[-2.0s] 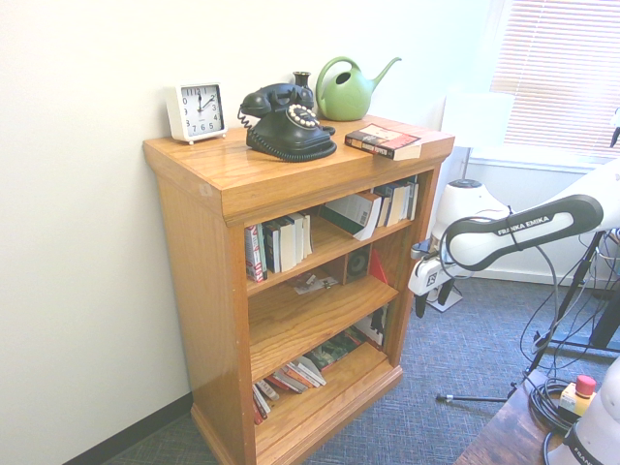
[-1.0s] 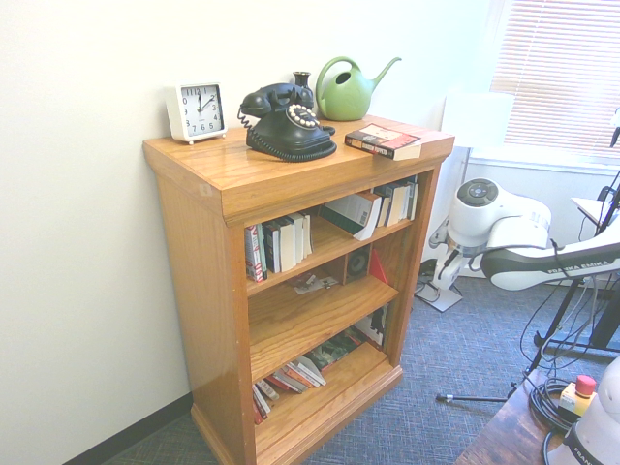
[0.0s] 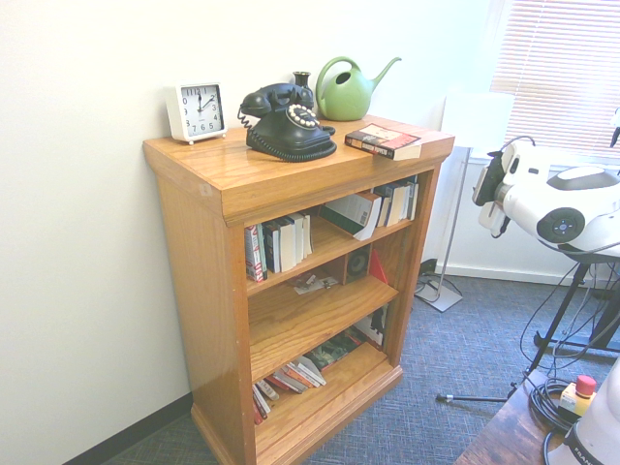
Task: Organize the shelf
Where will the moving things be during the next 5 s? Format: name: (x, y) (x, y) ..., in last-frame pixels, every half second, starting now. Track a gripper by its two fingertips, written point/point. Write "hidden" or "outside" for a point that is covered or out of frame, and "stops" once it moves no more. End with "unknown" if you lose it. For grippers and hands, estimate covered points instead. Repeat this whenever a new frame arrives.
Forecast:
red and black paperback book: (384, 141) (384, 141) (384, 141) (384, 141) (384, 141) (384, 141) (383, 141) (381, 141) (396, 120) (427, 126) (441, 161)
gripper: (491, 156)/(478, 187) (456, 152)/(445, 183) (428, 142)/(419, 173) (410, 139)/(403, 171) (400, 135)/(393, 166) (400, 137)/(394, 163) (400, 143)/(397, 156) (398, 148)/(397, 152) (410, 127)/(408, 132) (452, 126)/(449, 131) (464, 158)/(461, 163)

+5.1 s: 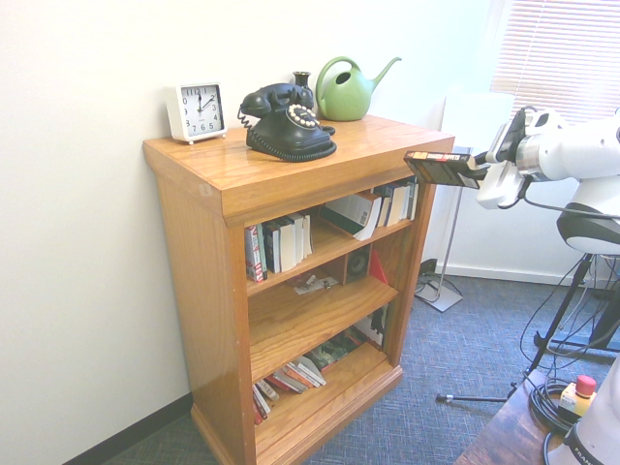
red and black paperback book: (444, 169) (435, 206) (417, 222) (392, 229) (375, 231) (361, 230) (344, 230) (334, 231) (317, 231) (306, 229) (305, 229)
gripper: (466, 166)/(463, 171) (455, 201)/(453, 205) (433, 217)/(431, 221) (407, 222)/(405, 226) (388, 229)/(387, 232) (381, 229)/(379, 233) (360, 231)/(358, 234) (349, 225)/(347, 227) (325, 239)/(322, 241) (305, 224)/(302, 226) (309, 227)/(306, 229)

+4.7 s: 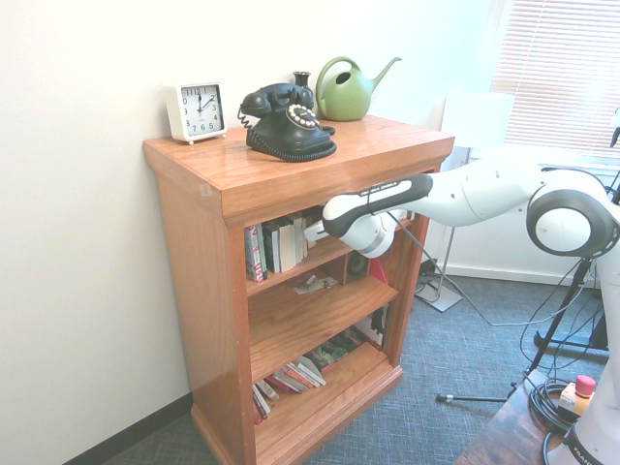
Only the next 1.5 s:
gripper: (306, 225)/(304, 227) (309, 228)/(306, 230) (310, 230)/(305, 234) (327, 240)/(316, 251)

